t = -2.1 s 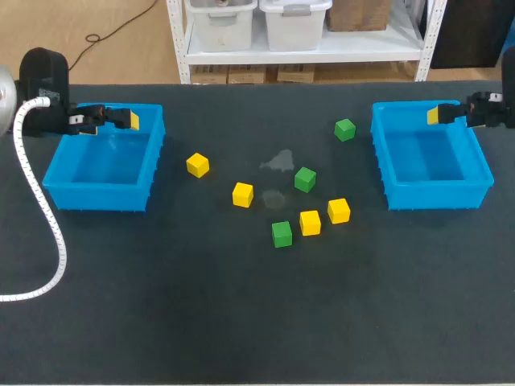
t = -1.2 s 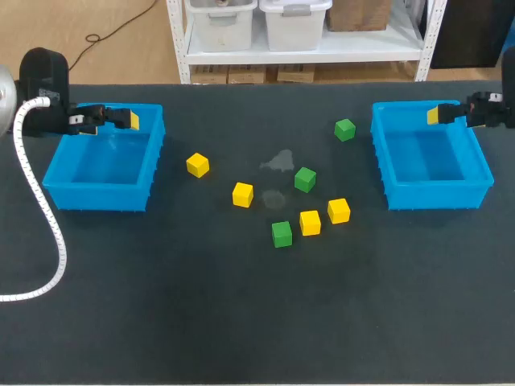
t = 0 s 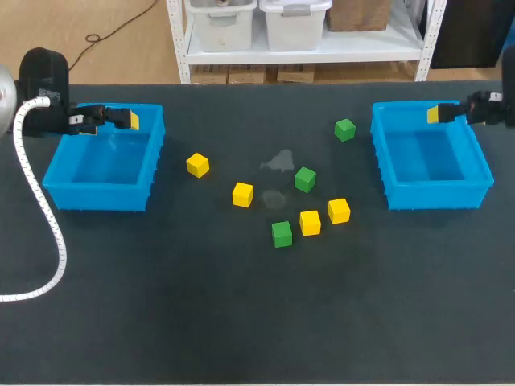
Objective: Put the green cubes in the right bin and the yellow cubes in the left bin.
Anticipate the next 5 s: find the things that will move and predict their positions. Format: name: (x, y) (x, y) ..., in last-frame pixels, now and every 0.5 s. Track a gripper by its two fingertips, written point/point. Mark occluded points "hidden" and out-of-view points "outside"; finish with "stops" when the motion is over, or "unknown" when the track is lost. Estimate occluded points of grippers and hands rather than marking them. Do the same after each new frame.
robot's right gripper: (432, 118)/(468, 120) (422, 109)/(458, 104) (400, 95)/(434, 82) (374, 96)/(406, 79) (353, 113)/(381, 91) (327, 137)/(358, 116) (316, 166)/(346, 143) (310, 167)/(340, 142) (312, 164)/(342, 140) (300, 179)/(330, 155) (291, 183)/(321, 158)

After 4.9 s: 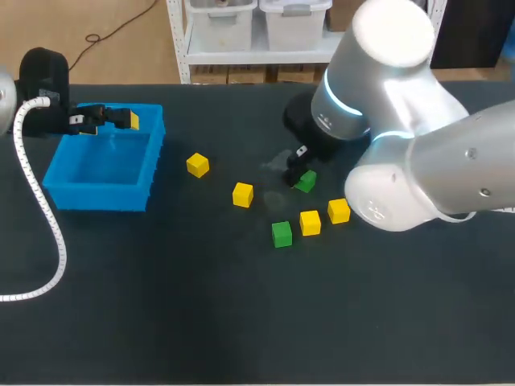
green cube: (305, 179) (306, 180) (312, 166) (353, 121) (397, 132) hidden hidden hidden hidden hidden hidden
robot's right gripper: (291, 183)/(321, 158) (294, 183)/(317, 164) (300, 167)/(310, 159) (336, 120)/(349, 113) (393, 125)/(408, 121) (376, 114)/(413, 105) (308, 117)/(349, 102) (297, 130)/(337, 114) (308, 131)/(348, 113) (320, 132)/(357, 111) (320, 135)/(357, 114)

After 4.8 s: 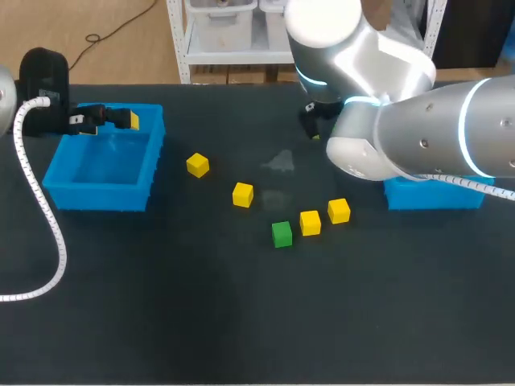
robot's right gripper: (320, 133)/(357, 112) (326, 136)/(363, 117) (321, 135)/(358, 117) (322, 136)/(353, 120) (330, 128)/(334, 126) (336, 125)/(337, 125) (340, 124)/(341, 124) (335, 128)/(351, 121) (321, 142)/(358, 124) (316, 149)/(351, 131) (325, 143)/(337, 137)

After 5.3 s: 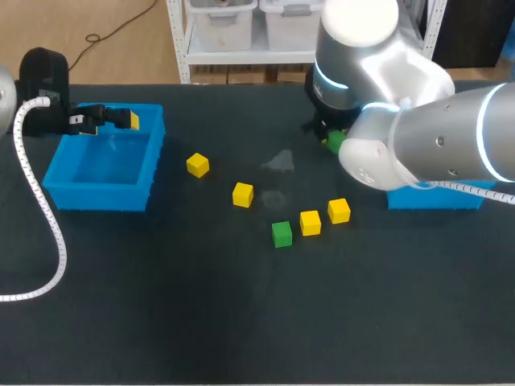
green cube: (336, 142) (350, 116) (398, 117) (417, 141) (422, 146) (422, 146) hidden hidden hidden hidden hidden
robot's right gripper: (326, 138)/(339, 132) (334, 107)/(348, 101) (393, 110)/(409, 106) (397, 122)/(424, 117) (341, 137)/(383, 121) (305, 173)/(334, 143) (287, 207)/(300, 165) (293, 222)/(287, 176) (288, 235)/(277, 194) (288, 240)/(277, 208) (281, 237)/(276, 218)

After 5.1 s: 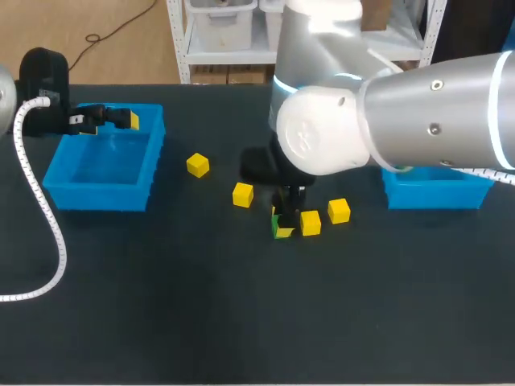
green cube: (282, 227) (318, 173) (354, 134) (391, 157) (427, 180) (435, 185) stops
robot's left gripper: (96, 131)/(134, 126) (96, 131)/(134, 126) (96, 131)/(134, 126) (96, 131)/(134, 126) (96, 131)/(134, 126) (96, 131)/(134, 126) (96, 131)/(134, 126) (97, 131)/(135, 129) (130, 103)/(170, 109) (154, 111)/(193, 119) (174, 137)/(211, 146)
robot's right gripper: (282, 235)/(277, 220) (281, 195)/(281, 183) (353, 135)/(359, 124) (401, 136)/(411, 131) (406, 140)/(429, 139) (402, 141)/(435, 140) stops

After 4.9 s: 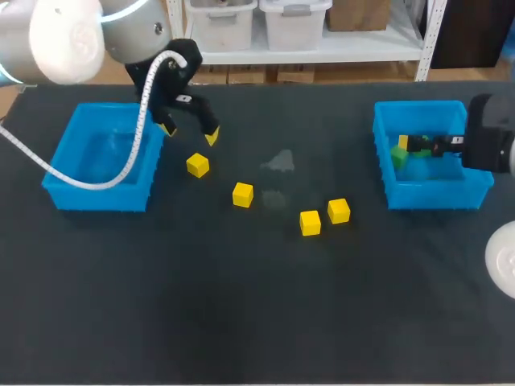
yellow cube: (198, 165) (198, 165) (198, 165) (198, 165) (200, 166) (199, 140) (125, 120) (93, 174) stops
robot's left gripper: (172, 133)/(210, 141) (178, 151)/(215, 164) (180, 158)/(217, 172) (182, 162)/(218, 175) (192, 163)/(212, 171) (193, 141)/(206, 145) (119, 118)/(134, 119) (104, 133)/(145, 137) (183, 133)/(220, 148) (216, 171)/(250, 187) (218, 191)/(254, 204)

